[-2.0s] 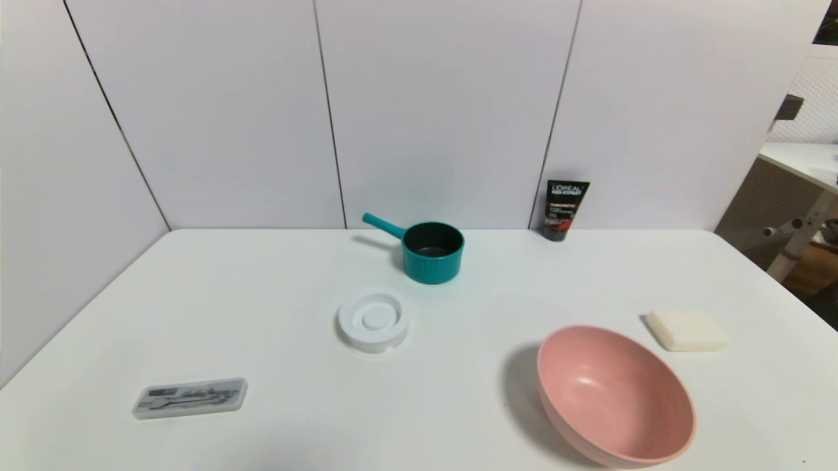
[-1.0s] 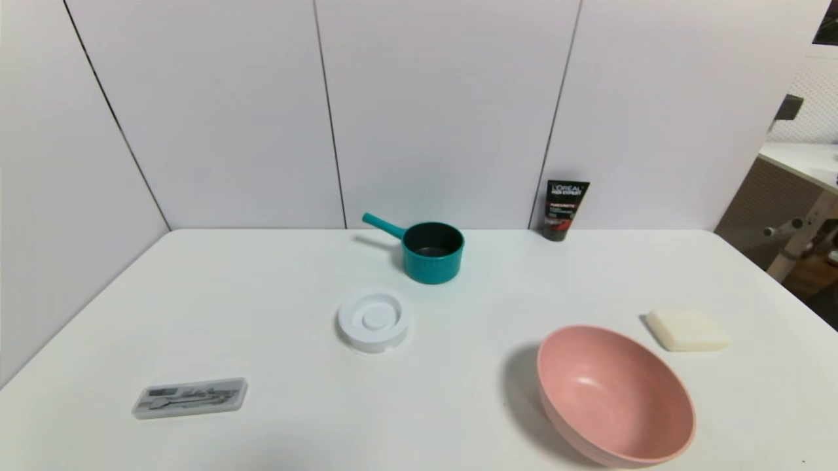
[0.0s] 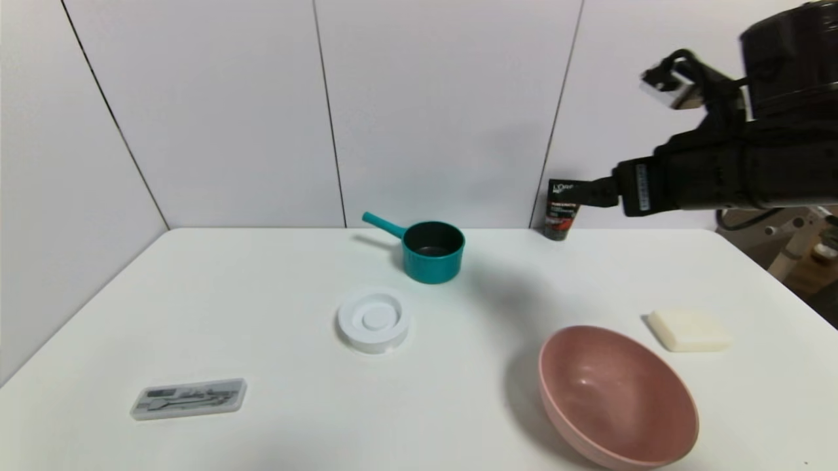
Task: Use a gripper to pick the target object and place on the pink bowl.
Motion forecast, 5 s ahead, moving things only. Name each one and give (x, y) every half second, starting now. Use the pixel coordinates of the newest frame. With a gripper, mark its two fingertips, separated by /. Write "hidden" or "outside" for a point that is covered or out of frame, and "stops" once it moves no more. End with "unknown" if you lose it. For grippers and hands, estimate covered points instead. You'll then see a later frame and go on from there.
teal saucepan: (426, 249) (426, 249) (426, 249) (426, 249) (426, 249) (426, 249) (426, 249) (433, 252) (435, 253) (441, 255) (442, 253)
robot's right gripper: (579, 198)/(645, 185) (477, 232)/(518, 203) (440, 244)/(467, 213) (433, 259)/(450, 220) (438, 270)/(448, 227) (439, 286)/(445, 241) (434, 295)/(438, 248) (433, 311)/(433, 262) (436, 315)/(434, 265) (437, 311)/(435, 272) (434, 290)/(434, 288)

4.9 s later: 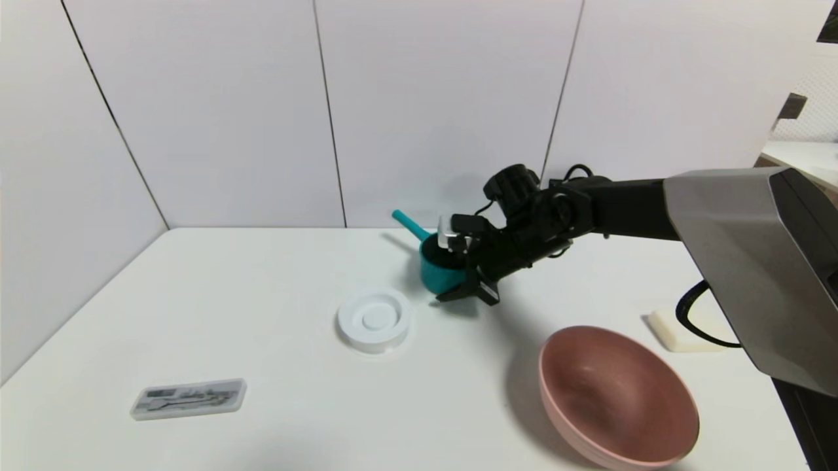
teal saucepan: (444, 256) (437, 243) (450, 199) (514, 169) (593, 247) (615, 308) (607, 310) (605, 311) (610, 338) (609, 354) (608, 369)
pink bowl: (618, 398) (618, 398) (618, 398) (618, 398) (618, 398) (618, 397) (615, 380) (614, 374) (614, 374) (618, 381) (622, 389)
robot's right gripper: (435, 298)/(435, 283) (434, 288)/(434, 284) (442, 251)/(442, 247) (504, 224)/(504, 220) (612, 320)/(611, 314) (644, 383)/(641, 377) (636, 383)/(634, 377) (641, 381)/(639, 375) (653, 410)/(650, 404) (664, 438)/(640, 390) (661, 402)/(628, 320)

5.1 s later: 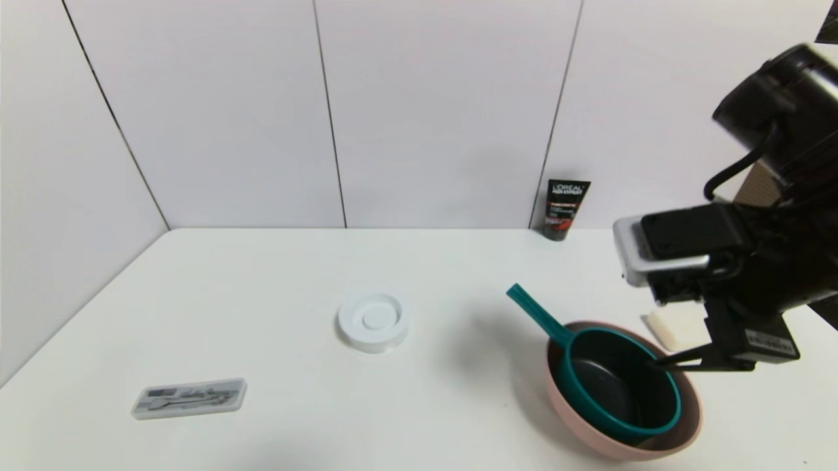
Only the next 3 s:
robot's right gripper: (656, 364)/(628, 279) (748, 282)/(764, 184) outside outside outside outside outside

